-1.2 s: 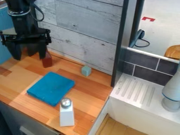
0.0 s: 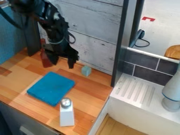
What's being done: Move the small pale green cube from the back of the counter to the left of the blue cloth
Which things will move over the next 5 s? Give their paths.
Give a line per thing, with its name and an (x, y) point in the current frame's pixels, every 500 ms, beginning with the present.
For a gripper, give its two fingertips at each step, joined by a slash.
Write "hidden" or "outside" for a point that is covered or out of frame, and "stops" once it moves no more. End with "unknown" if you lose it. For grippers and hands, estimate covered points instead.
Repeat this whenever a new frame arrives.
small pale green cube: (86, 71) (86, 71) (86, 71) (86, 71) (86, 71) (86, 71) (85, 69) (72, 65) (36, 64) (16, 71) (19, 77)
black robot gripper: (55, 65)/(71, 68) (61, 71)/(76, 75) (64, 71)/(78, 76) (67, 71)/(81, 76) (72, 72)/(86, 77) (77, 73)/(90, 77) (77, 72)/(88, 75) (67, 68)/(76, 70) (30, 68)/(40, 69) (10, 75)/(21, 76) (13, 81)/(24, 82)

